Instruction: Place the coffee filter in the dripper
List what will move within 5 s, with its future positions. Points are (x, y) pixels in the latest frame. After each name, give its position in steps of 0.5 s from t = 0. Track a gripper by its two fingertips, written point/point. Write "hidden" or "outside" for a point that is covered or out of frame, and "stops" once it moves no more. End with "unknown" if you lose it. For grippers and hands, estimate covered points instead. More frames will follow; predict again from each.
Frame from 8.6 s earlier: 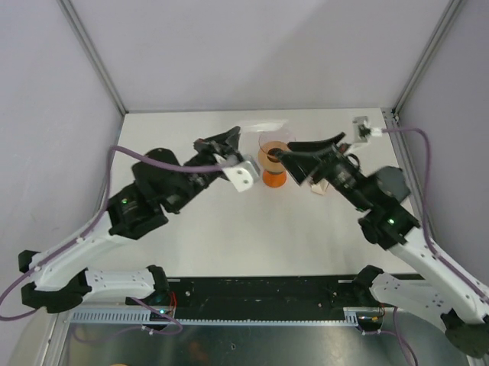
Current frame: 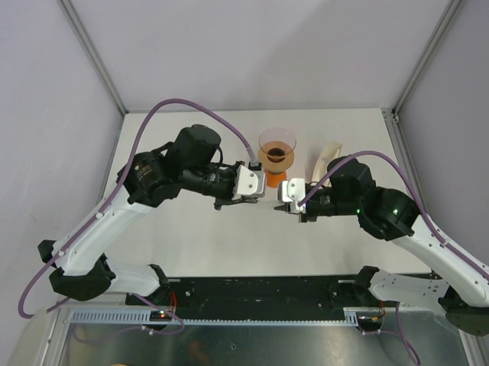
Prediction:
white paper coffee filter: (269, 202) (264, 199) (260, 196) (255, 193) (251, 190) (246, 188) (241, 185) (237, 182) (232, 179) (228, 176) (223, 173)
left gripper: (258, 200)/(258, 202) (256, 195)/(256, 197) (253, 191)/(253, 193) (251, 186)/(251, 188) (249, 181)/(249, 184) (246, 177)/(246, 179) (244, 172)/(244, 175) (241, 168)/(241, 170) (239, 163)/(239, 165) (237, 159)/(237, 161) (234, 154)/(234, 156)
right gripper: (274, 207)/(274, 209) (270, 203)/(270, 204) (266, 198)/(266, 200) (262, 193)/(262, 195) (257, 189)/(257, 191) (253, 184)/(253, 186) (249, 180)/(249, 181) (245, 175)/(245, 177) (241, 170)/(241, 172) (236, 166)/(236, 168) (232, 161)/(232, 163)

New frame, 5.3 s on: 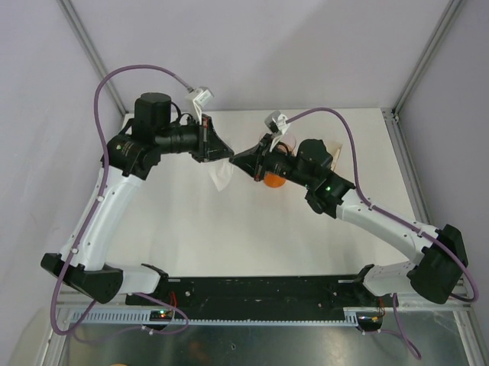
white paper coffee filter: (221, 172) (225, 171) (227, 170) (227, 170) (226, 170) (227, 170) (228, 170) (229, 169) stops
left gripper: (233, 152)/(233, 154) (232, 154)/(232, 156) (235, 154)/(235, 156) (237, 154)/(237, 156) (238, 154)/(238, 156) (239, 155)/(239, 157) (239, 156)/(239, 158) (239, 157)/(239, 159) stops

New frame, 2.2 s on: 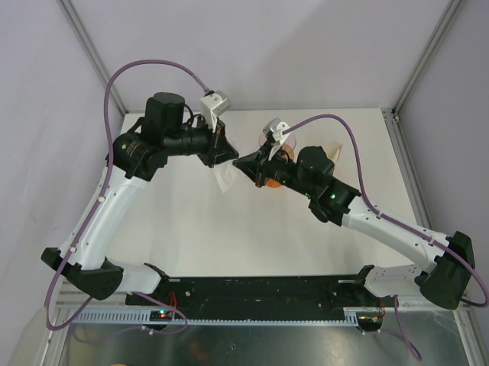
white paper coffee filter: (226, 170) (227, 170) (229, 170) (230, 169) (231, 169) (232, 169) stops
right gripper: (233, 162)/(233, 164) (234, 162)/(234, 164) (235, 163)/(235, 165) (235, 163)/(235, 165) (236, 163)/(236, 166) (237, 164)/(237, 166) (238, 164)/(238, 167) (239, 165)/(239, 167) (239, 165)/(239, 167) (241, 165)/(241, 167) (245, 162)/(245, 165)

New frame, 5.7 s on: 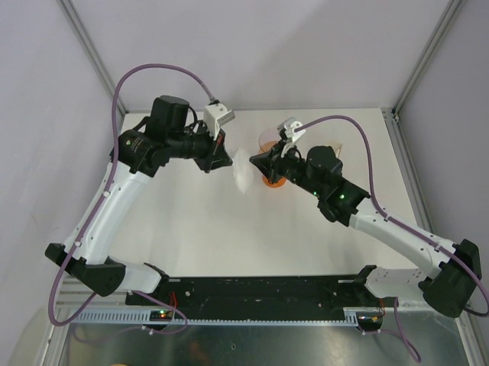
white paper coffee filter: (242, 170) (229, 200) (218, 227) (216, 236) (214, 244) (212, 247) (217, 236) (227, 223) (238, 218) (248, 192) hidden
left gripper: (232, 162)/(231, 164) (234, 149)/(235, 166) (233, 138)/(235, 167) (209, 141)/(213, 171) (185, 143)/(191, 174) (186, 142)/(193, 172) (186, 141)/(196, 171) (198, 141)/(212, 174) (216, 154)/(227, 190) (224, 149)/(232, 185) (223, 123)/(232, 156)
right gripper: (250, 158)/(250, 160) (246, 159)/(246, 162) (241, 165)/(241, 167) (229, 198)/(233, 201) (217, 231)/(225, 235) (216, 230)/(222, 233) (218, 221)/(222, 224) (230, 215)/(231, 218) (242, 212)/(242, 214) (251, 187)/(251, 189) (259, 155)/(259, 158)

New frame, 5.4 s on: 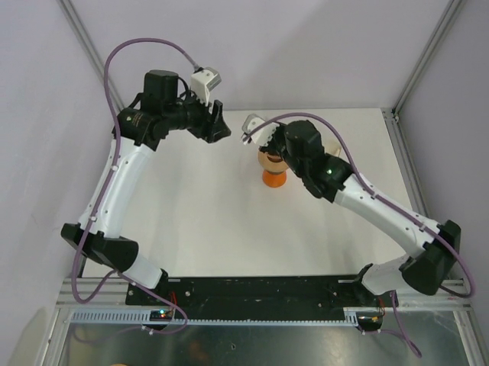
white paper coffee filter: hidden hidden hidden hidden hidden hidden (239, 191) (239, 221) (240, 221) (235, 192) (233, 184)
left gripper: (221, 102)/(231, 133) (225, 107)/(231, 136) (227, 108)/(232, 137) (239, 112)/(246, 141) (255, 119)/(261, 145) (260, 120)/(266, 139) (245, 128)/(251, 144) (234, 156)/(236, 172) (221, 151)/(220, 176) (220, 170)/(219, 198) (221, 184)/(225, 192)
right gripper: (263, 137)/(263, 140) (258, 142)/(258, 144) (258, 145)/(258, 147) (264, 145)/(264, 147) (268, 146)/(268, 148) (273, 142)/(273, 144) (252, 180)/(252, 182) (243, 209)/(243, 211) (244, 209)/(244, 211) (241, 183)/(241, 185) (241, 178)/(241, 180)

